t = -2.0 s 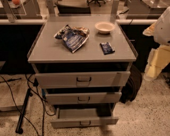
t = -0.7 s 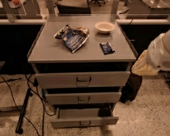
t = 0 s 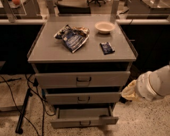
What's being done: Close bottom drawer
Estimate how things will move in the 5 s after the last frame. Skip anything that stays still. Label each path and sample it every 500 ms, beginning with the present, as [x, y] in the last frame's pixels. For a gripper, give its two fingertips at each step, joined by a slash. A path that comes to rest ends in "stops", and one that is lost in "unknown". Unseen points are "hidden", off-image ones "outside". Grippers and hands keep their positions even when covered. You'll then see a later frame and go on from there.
robot gripper with yellow fingers: [121, 93]/[122, 96] [122, 99]/[122, 102] [119, 112]/[120, 115] [116, 123]/[117, 126] [117, 124]/[118, 126] [115, 126]/[116, 129] [113, 128]/[114, 131] [111, 131]/[112, 133] [110, 131]/[110, 133] [109, 130]/[109, 132] [107, 129]/[107, 131]

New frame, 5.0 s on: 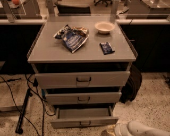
gray drawer with black handle: [84, 117] [84, 117] [84, 117] [84, 117] [84, 117] [84, 117] [84, 117] [84, 116] [84, 115] [84, 114] [84, 112]
robot gripper with yellow fingers: [107, 129]/[107, 131] [105, 129]/[106, 131] [104, 127]/[104, 129] [104, 126]/[104, 128] [104, 124]/[104, 126] [104, 124]/[104, 125] [104, 122]/[104, 124] [103, 121]/[104, 123] [103, 119]/[103, 121] [102, 117]/[103, 119] [102, 115]/[103, 117]

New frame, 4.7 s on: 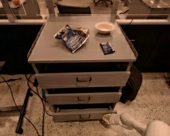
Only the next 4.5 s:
gray drawer with black handle: [84, 113] [84, 111] [84, 110] stops
robot gripper with yellow fingers: [102, 117]/[103, 119] [102, 115]/[102, 116] [101, 114]/[102, 115] [101, 113]/[101, 115] [100, 113]/[101, 114] [101, 114]/[101, 116] [101, 118]/[101, 120] [100, 123]/[101, 124] [101, 121]/[100, 126] [103, 119]/[100, 129]

